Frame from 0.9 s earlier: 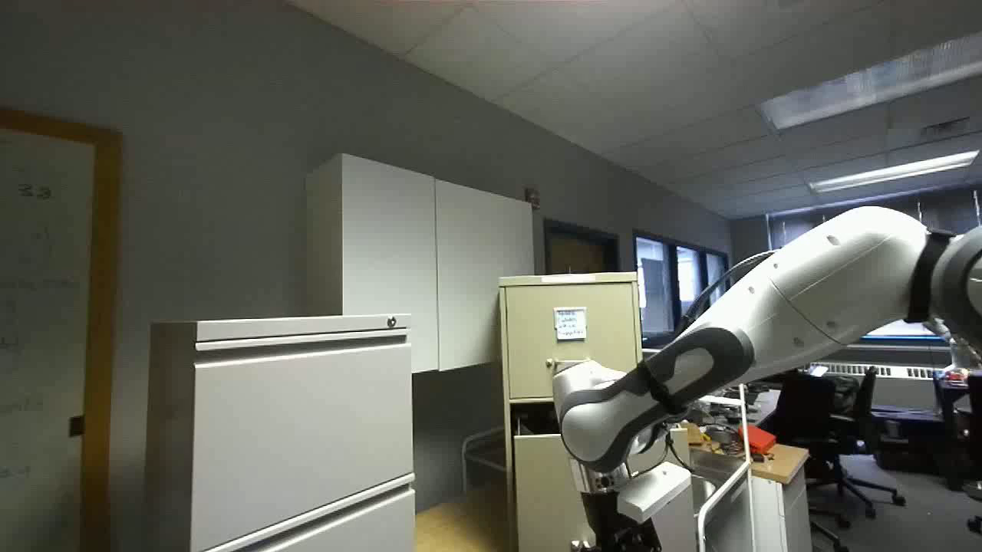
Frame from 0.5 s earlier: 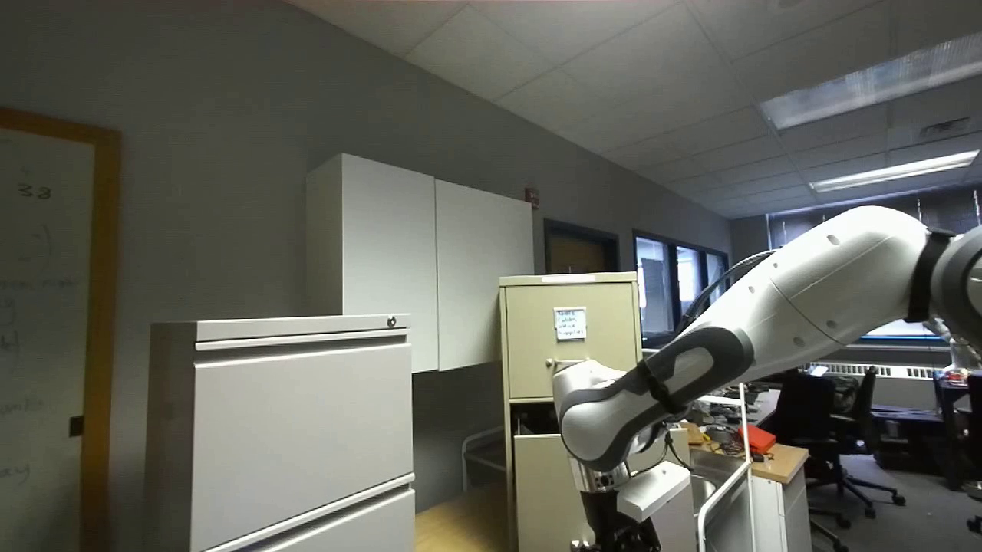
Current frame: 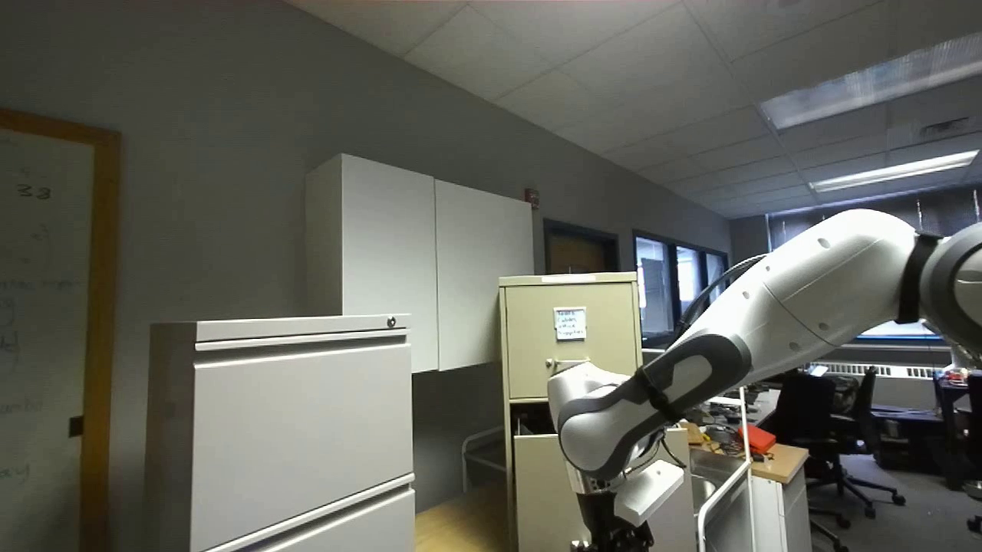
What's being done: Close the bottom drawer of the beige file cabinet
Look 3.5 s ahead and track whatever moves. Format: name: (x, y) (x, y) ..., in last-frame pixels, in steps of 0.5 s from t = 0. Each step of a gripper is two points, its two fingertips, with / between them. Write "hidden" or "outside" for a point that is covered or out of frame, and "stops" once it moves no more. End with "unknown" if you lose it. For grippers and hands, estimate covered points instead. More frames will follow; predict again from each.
beige file cabinet drawer: (601, 503) (601, 503) (601, 503) (600, 500) (592, 485) (584, 469) (581, 461) (580, 458)
gripper: outside outside (564, 534)/(563, 544) (537, 510)/(537, 511) (536, 484)/(536, 485) (553, 463)/(553, 464) (556, 446)/(556, 446) (536, 441)/(536, 441)

